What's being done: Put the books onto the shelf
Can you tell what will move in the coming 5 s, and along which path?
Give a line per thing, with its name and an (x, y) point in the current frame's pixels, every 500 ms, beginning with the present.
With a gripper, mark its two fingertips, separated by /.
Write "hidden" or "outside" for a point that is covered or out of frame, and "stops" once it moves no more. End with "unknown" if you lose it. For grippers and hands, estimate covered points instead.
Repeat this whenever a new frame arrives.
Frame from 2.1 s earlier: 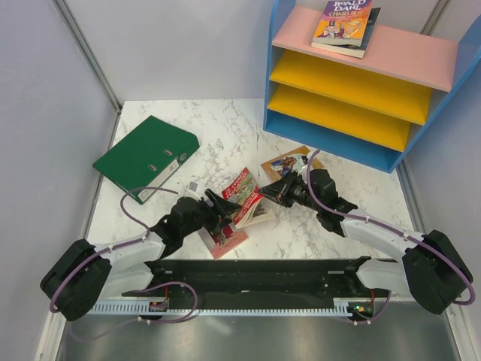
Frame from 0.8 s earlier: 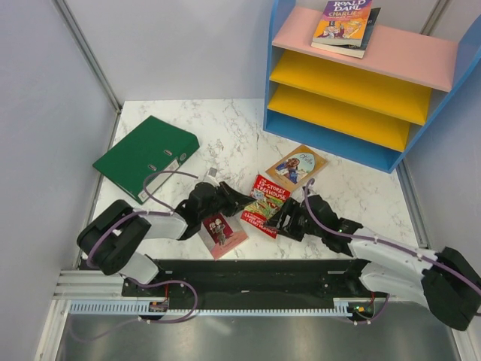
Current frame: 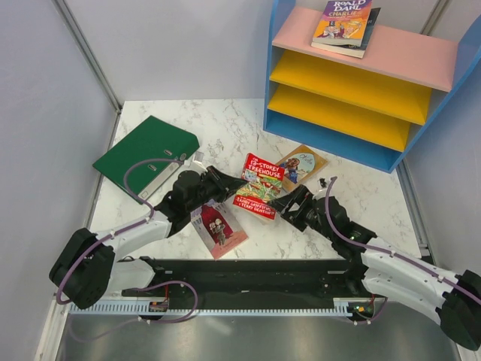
red Treehouse book: (259, 187) (260, 181) (262, 177) (262, 169) (267, 101) (291, 39) (328, 17) (350, 4) (348, 10) (348, 15) (343, 16)
robot's left gripper: (245, 182)/(246, 181) (246, 175)/(246, 174) (245, 175)/(246, 173) (242, 176)/(244, 172) (217, 197)/(229, 185) (217, 225)/(230, 214) (223, 224)/(235, 215) stops
robot's right gripper: (268, 203)/(280, 214) (262, 198)/(271, 209) (265, 198)/(267, 200) (265, 195)/(266, 197) (261, 127)/(265, 128) (308, 44)/(311, 46) (343, 22)/(344, 26) (359, 10)/(359, 14) (353, 24)/(352, 28) (354, 24)/(353, 31) (359, 16)/(358, 38)

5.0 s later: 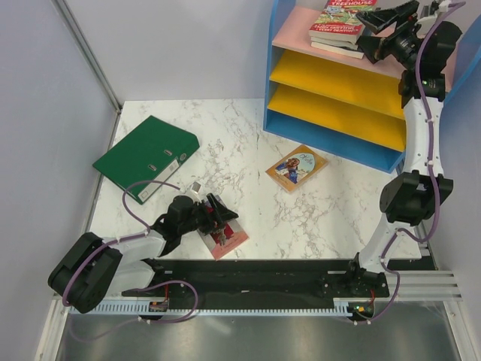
robot's right gripper: (359, 16)/(357, 38) (369, 24)/(368, 46) (370, 35)/(376, 49) (341, 27)/(341, 27) (334, 36)/(334, 36) (339, 39)/(339, 39) (344, 46)/(344, 46) (342, 108)/(344, 110) (364, 67)/(369, 71) (368, 9)/(369, 11) (360, 19)/(360, 19)

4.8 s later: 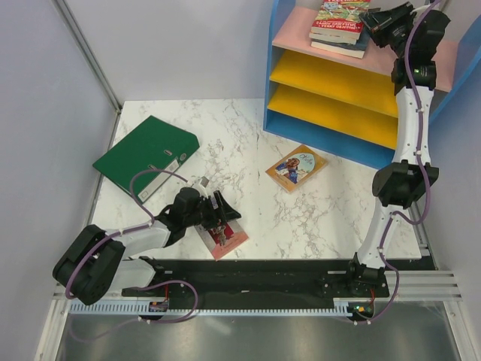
red Treehouse book: (341, 14) (340, 14) (340, 14) (340, 14) (340, 14) (340, 14) (338, 13) (335, 11) (332, 10) (320, 10) (313, 10)
purple Roald Dahl book: (340, 20) (340, 20) (340, 20) (340, 20) (340, 20) (339, 20) (337, 19) (335, 18) (331, 17) (319, 17) (312, 17)
dark blue book: (346, 29) (346, 29) (346, 29) (346, 29) (346, 29) (346, 29) (344, 28) (341, 27) (337, 25) (325, 24) (317, 23)
robot's right gripper: (361, 16)/(361, 16) (369, 13)/(370, 15) (387, 20)/(389, 25) (379, 26)/(383, 39) (365, 27)/(371, 38) (371, 26)/(377, 37) (368, 26)/(372, 34) (366, 26)/(368, 30) (361, 24)/(363, 26) (344, 24)/(346, 26) (338, 22)/(341, 25)

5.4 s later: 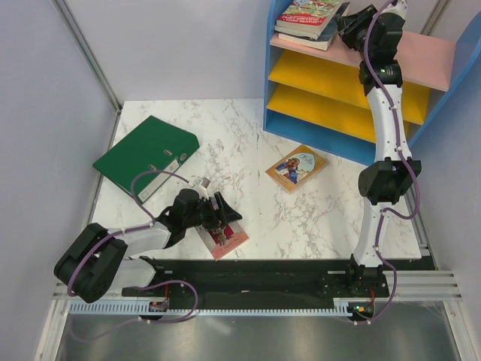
orange Othello book: (296, 168) (296, 168) (296, 168) (296, 168) (296, 168) (296, 168) (296, 168) (296, 168) (296, 170) (297, 173) (292, 184)
robot's left gripper: (228, 222)/(241, 216) (228, 222)/(241, 216) (228, 222)/(241, 216) (228, 222)/(241, 217) (228, 222)/(241, 217) (228, 222)/(241, 217) (236, 206)/(251, 201) (255, 185)/(269, 180) (269, 174)/(281, 168) (262, 182)/(275, 177) (251, 190)/(265, 188)
robot's right gripper: (334, 21)/(337, 24) (329, 19)/(332, 22) (322, 16)/(330, 24) (320, 23)/(332, 34) (327, 31)/(343, 45) (326, 89)/(346, 100) (313, 180)/(331, 193) (304, 178)/(313, 191) (302, 173)/(306, 179) (303, 176)/(303, 176) (302, 190)/(302, 190)

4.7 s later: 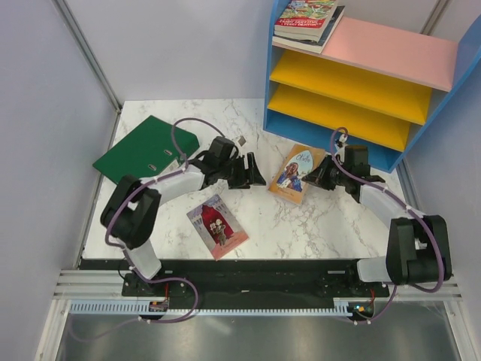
orange Othello book: (297, 174) (289, 197) (282, 204) (281, 201) (282, 190) (283, 174) (288, 138) (293, 102) (313, 51) (340, 28) (359, 27)
robot's left gripper: (250, 187)/(265, 184) (256, 191)/(268, 190) (277, 198)/(284, 198) (283, 192)/(283, 192) (281, 176)/(281, 176) (282, 170)/(282, 170) (280, 168)/(281, 167) (249, 189)/(257, 184) (250, 219)/(260, 215) (256, 224)/(265, 221) (257, 223)/(266, 221)
robot's right gripper: (304, 180)/(304, 180) (299, 204)/(299, 204) (292, 212)/(292, 212) (288, 209)/(296, 213) (288, 203)/(295, 210) (292, 200)/(295, 209) (296, 201)/(296, 201) (305, 141)/(305, 141) (317, 80)/(317, 80) (358, 47)/(358, 47) (365, 48)/(365, 48)

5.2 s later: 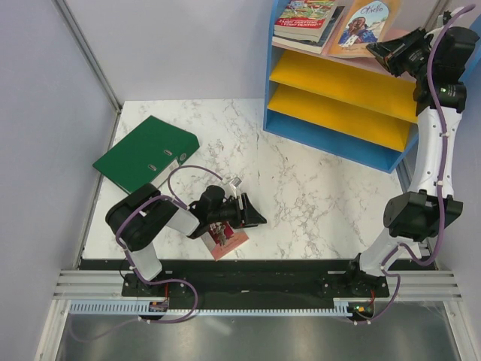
orange Othello book: (364, 27) (358, 32) (357, 34) (356, 35) stops
pink and crimson book: (217, 227) (217, 227) (217, 227) (217, 227) (217, 227) (217, 227) (217, 227) (215, 228) (211, 228) (208, 226) (230, 208)
robot's left gripper: (258, 223)/(266, 221) (258, 223)/(266, 221) (258, 223)/(266, 221) (258, 224)/(266, 221) (255, 225)/(264, 222) (226, 223)/(240, 215) (200, 248)/(211, 235) (201, 247)/(213, 234) (202, 247)/(214, 234) (202, 247)/(215, 234) (203, 233)/(216, 221)
robot's right gripper: (370, 47)/(370, 47) (366, 53)/(366, 53) (366, 50)/(367, 52) (365, 36)/(368, 53) (378, 50)/(392, 70) (318, 174)/(337, 184) (254, 225)/(270, 226) (222, 215)/(232, 216) (214, 212)/(218, 212) (213, 218)/(217, 218) (230, 205)/(230, 205)

